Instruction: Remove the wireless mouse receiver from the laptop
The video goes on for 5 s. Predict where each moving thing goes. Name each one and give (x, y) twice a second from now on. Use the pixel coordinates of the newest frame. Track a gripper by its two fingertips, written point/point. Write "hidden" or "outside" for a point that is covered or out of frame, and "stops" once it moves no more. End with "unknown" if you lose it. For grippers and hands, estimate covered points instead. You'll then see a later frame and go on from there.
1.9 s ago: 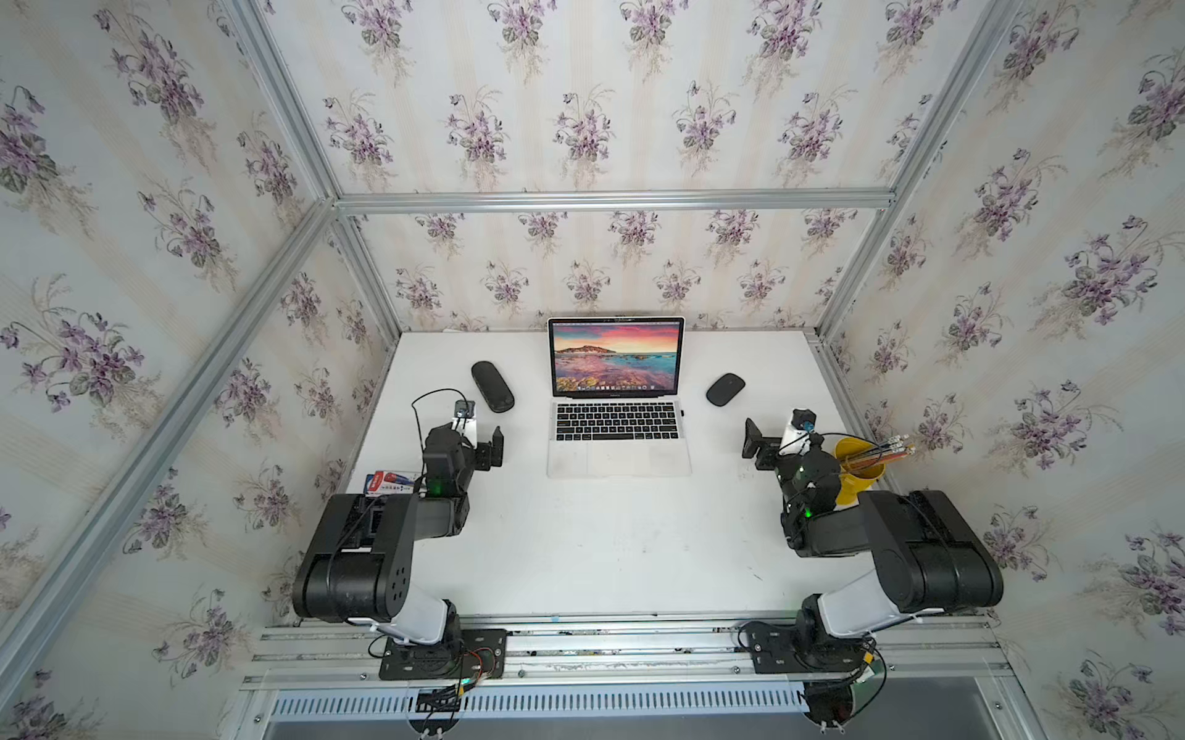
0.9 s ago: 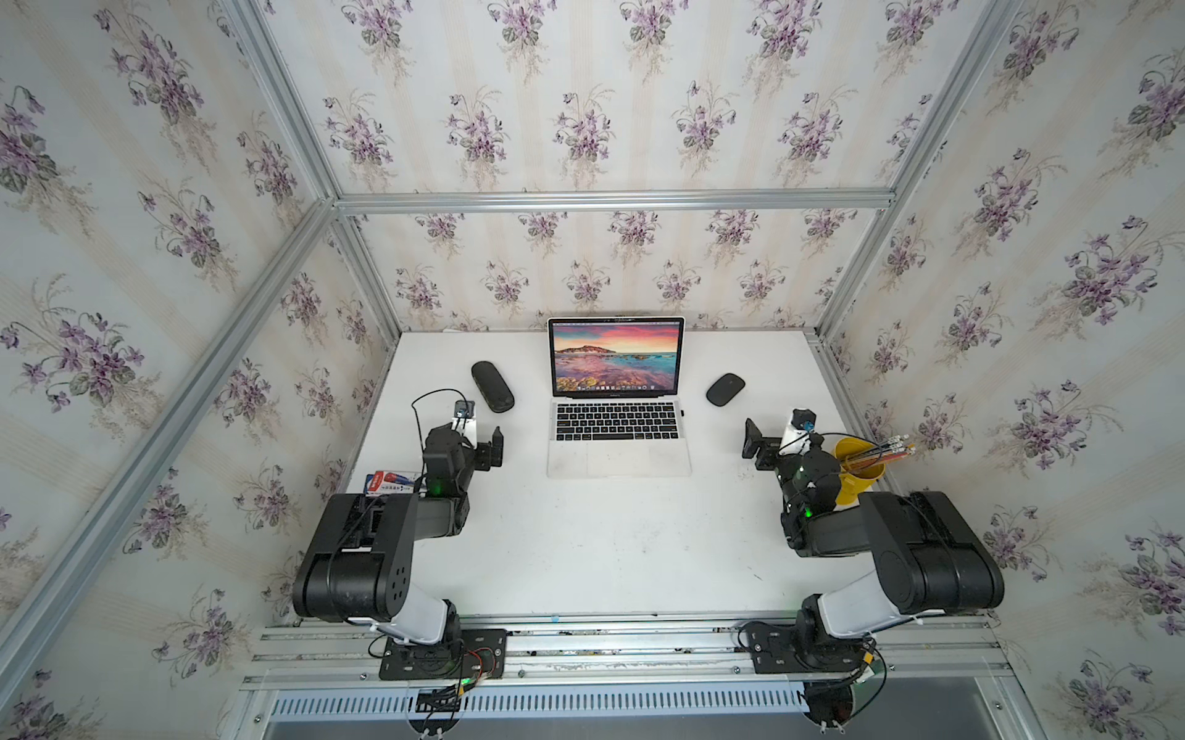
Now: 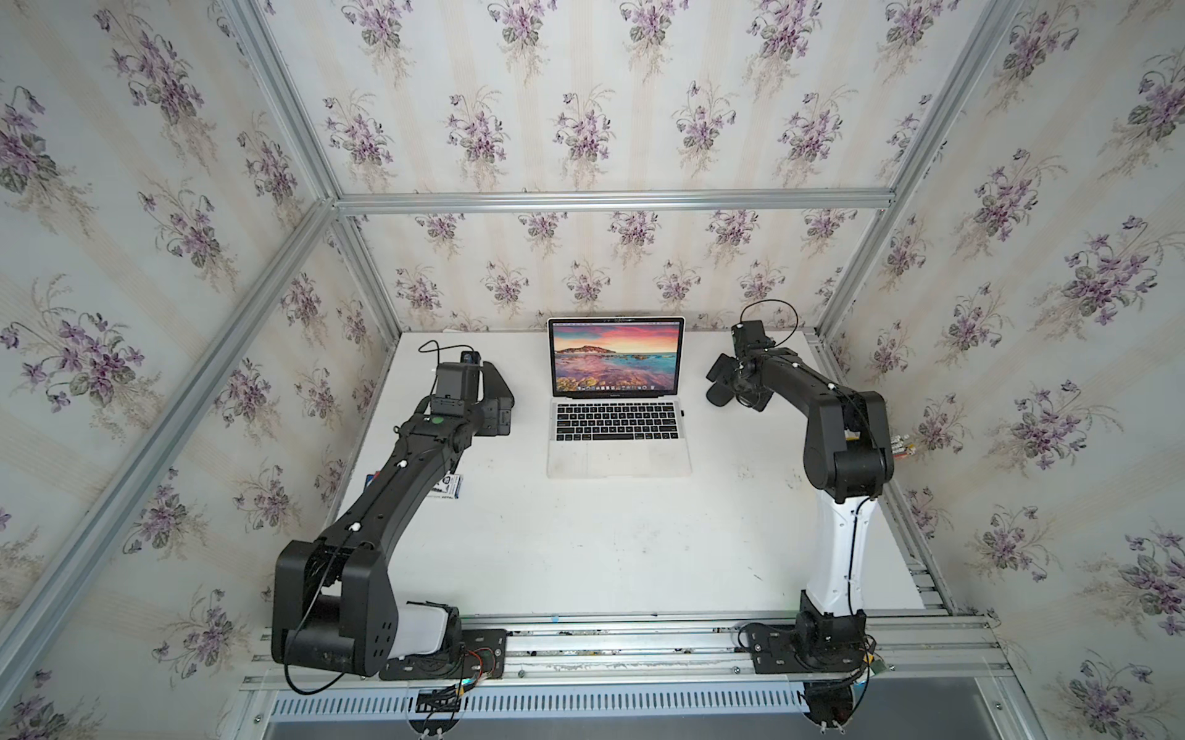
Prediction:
black wireless mouse: (726, 388) (726, 388) (726, 390) (718, 407) (671, 421) (629, 425) (614, 427) (613, 427) (616, 428) (618, 437) (616, 450)
robot's left gripper: (456, 408)/(503, 409) (461, 413)/(507, 417) (474, 411)/(518, 419) (482, 408)/(525, 419) (537, 409)/(578, 415) (602, 424)/(630, 419) (616, 424)/(631, 421) (621, 428)/(626, 427) (624, 434)/(630, 432) (613, 434)/(621, 430) (613, 438)/(622, 434)
robot's right gripper: (718, 377)/(752, 398) (705, 378)/(739, 397) (716, 386)/(740, 398) (711, 398)/(733, 406) (678, 419)/(703, 414) (615, 434)/(635, 416) (608, 440)/(627, 421) (608, 444)/(626, 424) (603, 453)/(637, 418) (611, 469)/(643, 438) (615, 458)/(634, 441)

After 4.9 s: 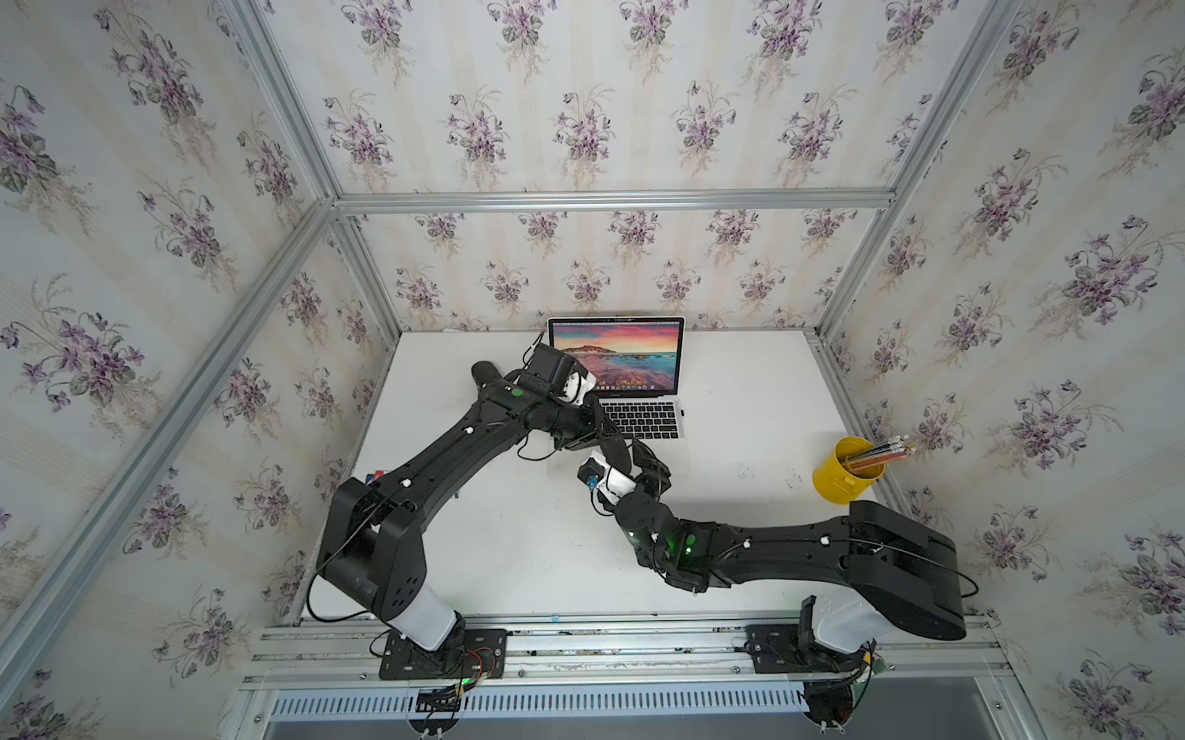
black wireless mouse: (615, 450) (618, 452) (622, 455) (609, 511) (613, 531) stops
robot's left gripper: (611, 438)/(620, 434) (615, 435)/(624, 429) (563, 426)/(604, 422) (491, 416)/(541, 416) (497, 430)/(546, 434) (509, 439)/(556, 443) (511, 445)/(557, 449) (525, 444)/(569, 450) (518, 459)/(560, 467) stops
robot's right gripper: (612, 460)/(636, 439) (627, 449)/(634, 443) (610, 452)/(619, 443) (606, 524)/(612, 515) (621, 544)/(627, 540) (618, 549)/(627, 547) (625, 520)/(647, 514) (661, 417)/(691, 405) (668, 391)/(685, 368) (685, 400)/(693, 376) (694, 418)/(695, 400)

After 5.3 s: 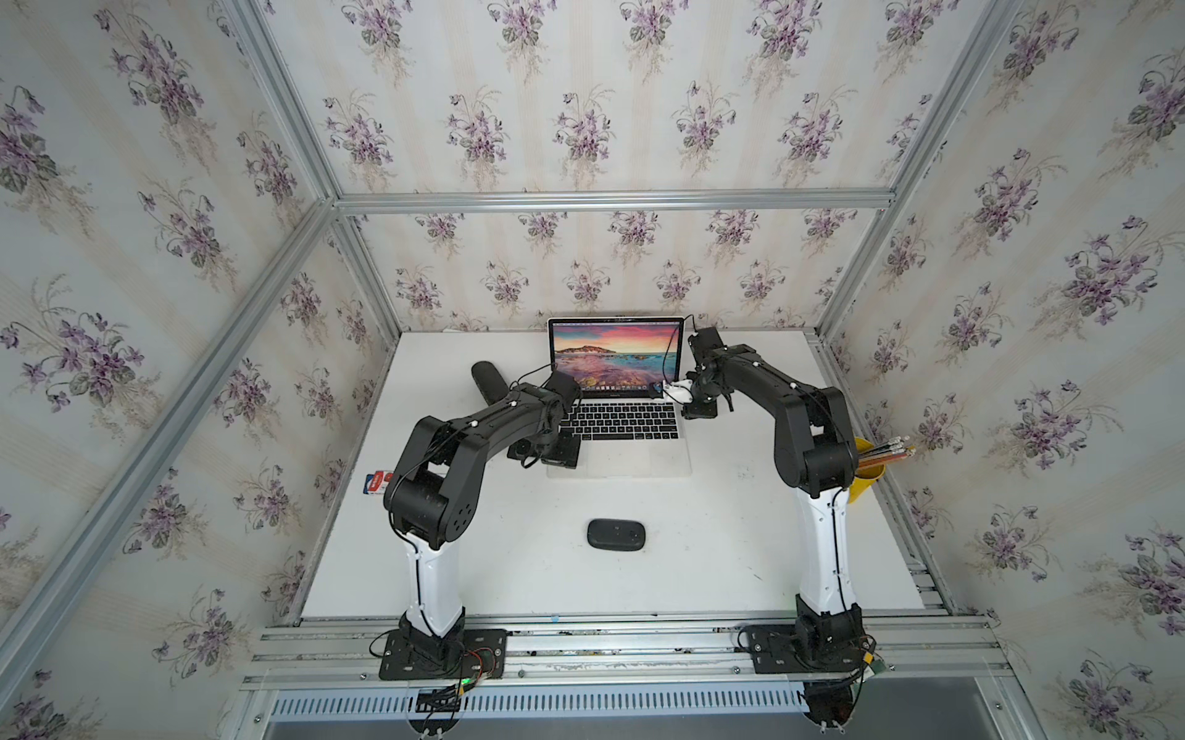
small USB receiver: (681, 413) hidden hidden hidden (683, 413) (689, 412) (701, 416) (674, 456) (643, 509) hidden hidden
robot's left gripper: (524, 462)/(566, 469) (524, 461)/(565, 468) (525, 462)/(566, 469) (525, 462)/(565, 469) (524, 461)/(565, 468) (522, 464)/(563, 471) (519, 464)/(561, 473) (518, 429)/(564, 436) (477, 438)/(526, 438) stops
robot's right gripper: (686, 419)/(686, 403) (683, 424)/(682, 411) (681, 424)/(680, 416) (681, 423)/(681, 420) (687, 423)/(687, 419) (691, 422)/(691, 418) (714, 415)/(715, 411) (673, 444)/(673, 439) (644, 523)/(644, 517) (642, 535)/(642, 530) (643, 534)/(643, 528)

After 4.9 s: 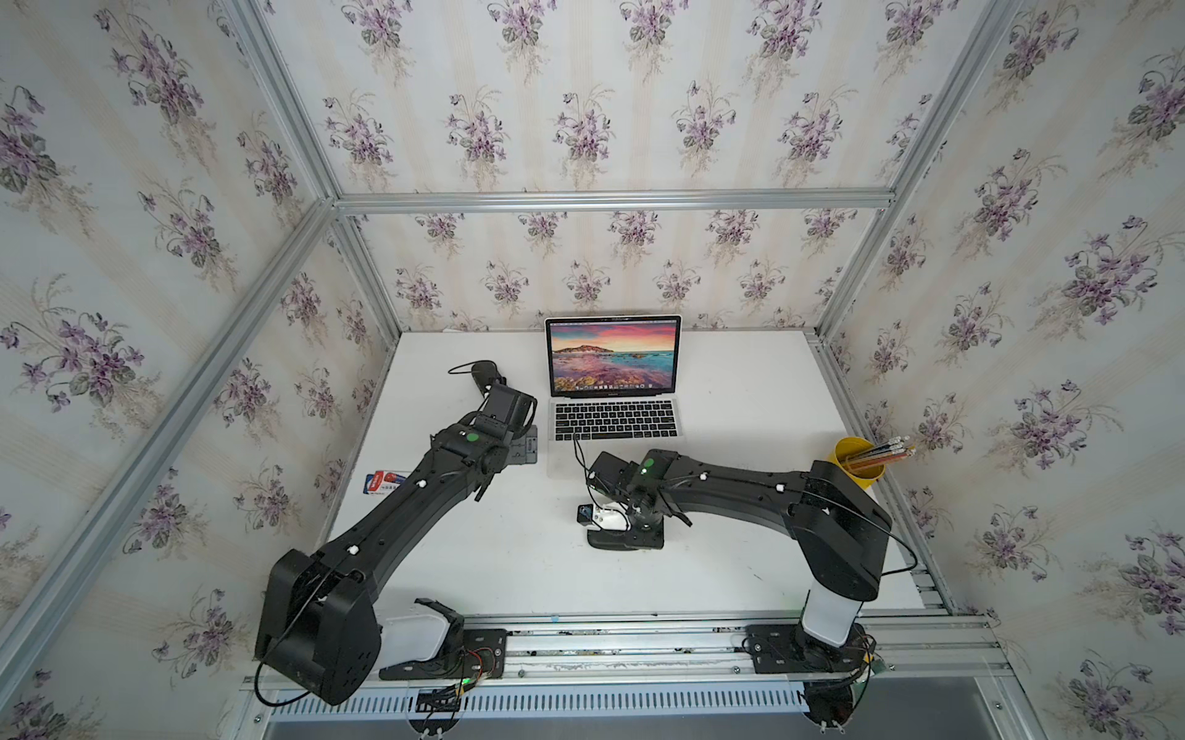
robot's left gripper: (475, 440)/(523, 440) (476, 440)/(524, 440) (476, 440)/(524, 440) (475, 441)/(523, 440) (478, 443)/(526, 443) (530, 467)/(577, 471) (574, 527)/(623, 522) (594, 551)/(640, 541) (588, 558)/(633, 546) (602, 547)/(635, 540) (600, 544)/(628, 540)
robot's right gripper: (641, 534)/(642, 528) (645, 536)/(645, 531) (644, 535)/(644, 530) (644, 536)/(644, 524) (646, 521)/(647, 503) (680, 435)/(705, 415) (679, 401)/(707, 385) (685, 398)/(715, 382) (684, 400)/(713, 383) stops

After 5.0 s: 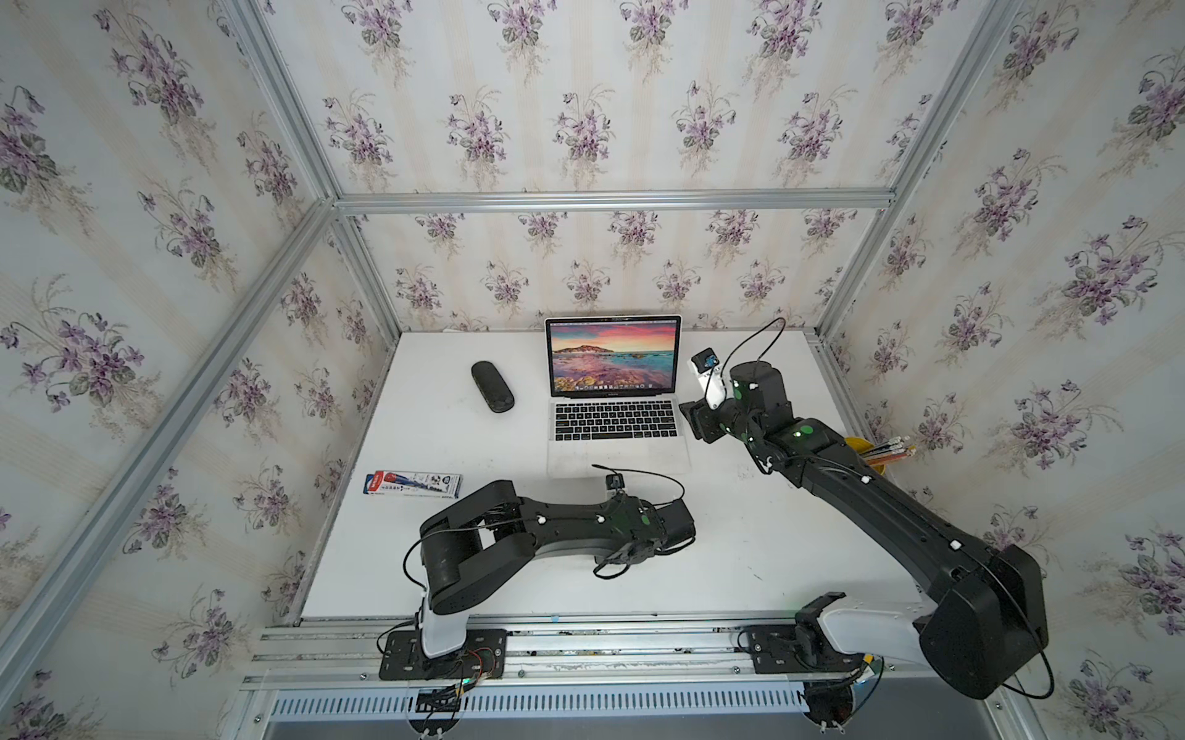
robot's left gripper: (600, 544)/(628, 540) (598, 530)/(624, 542) (604, 518)/(623, 546) (613, 513)/(630, 542) (596, 518)/(615, 550) stops
robot's right gripper: (682, 406)/(710, 390) (681, 413)/(708, 398) (696, 467)/(721, 460) (676, 498)/(693, 494) (671, 508)/(687, 504) (664, 512)/(669, 510) (647, 510)/(651, 508) (634, 513)/(638, 511) stops

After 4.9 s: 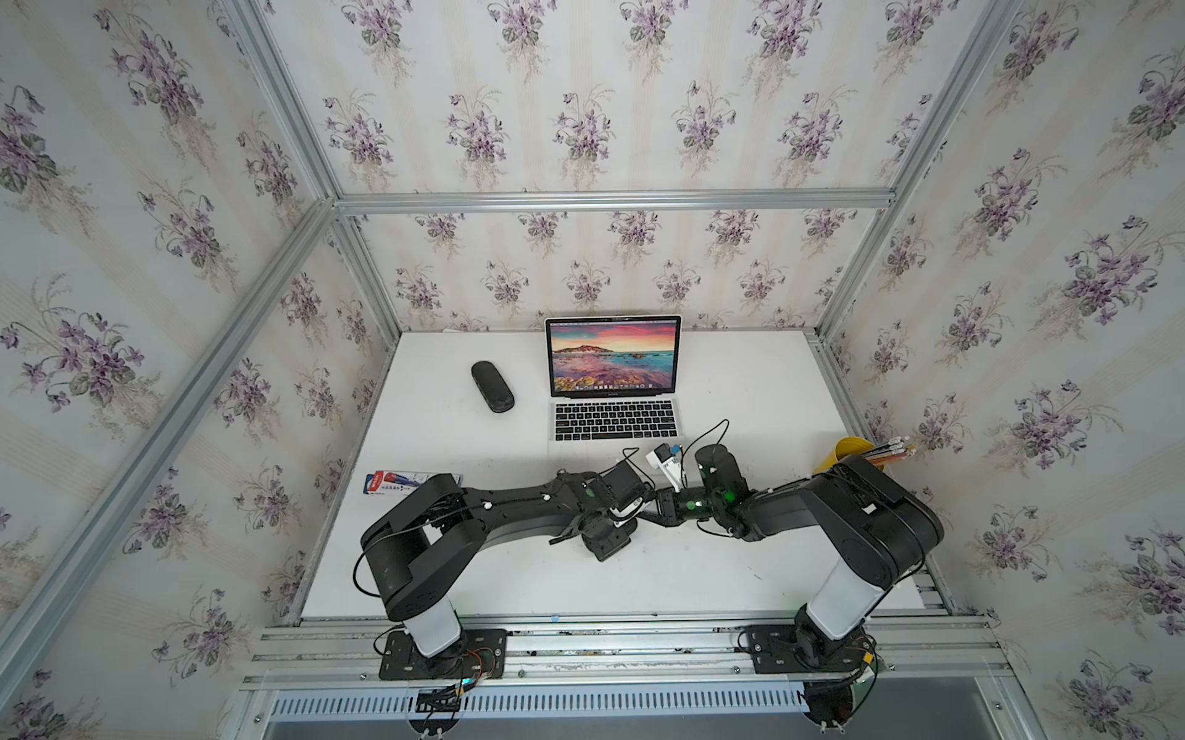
black wireless mouse: (611, 533) (613, 533) (613, 533) (613, 533) (613, 533) (618, 523) (644, 494) (650, 465) (655, 449) stops
robot's left gripper: (600, 521)/(616, 546) (603, 521)/(619, 546) (606, 520)/(622, 546) (608, 519)/(623, 545) (608, 519)/(624, 544) (609, 508)/(625, 532) (639, 478)/(653, 503) (643, 450)/(652, 477) (652, 437)/(658, 464) stops
robot's right gripper: (629, 511)/(632, 510) (627, 509)/(630, 509) (631, 513)/(632, 513) (633, 518)/(636, 517) (643, 510)/(650, 507) (671, 477)/(682, 472) (720, 427)/(750, 408) (707, 494)/(717, 461) (672, 483)/(677, 452) (671, 468)/(675, 442) (665, 464)/(667, 442)

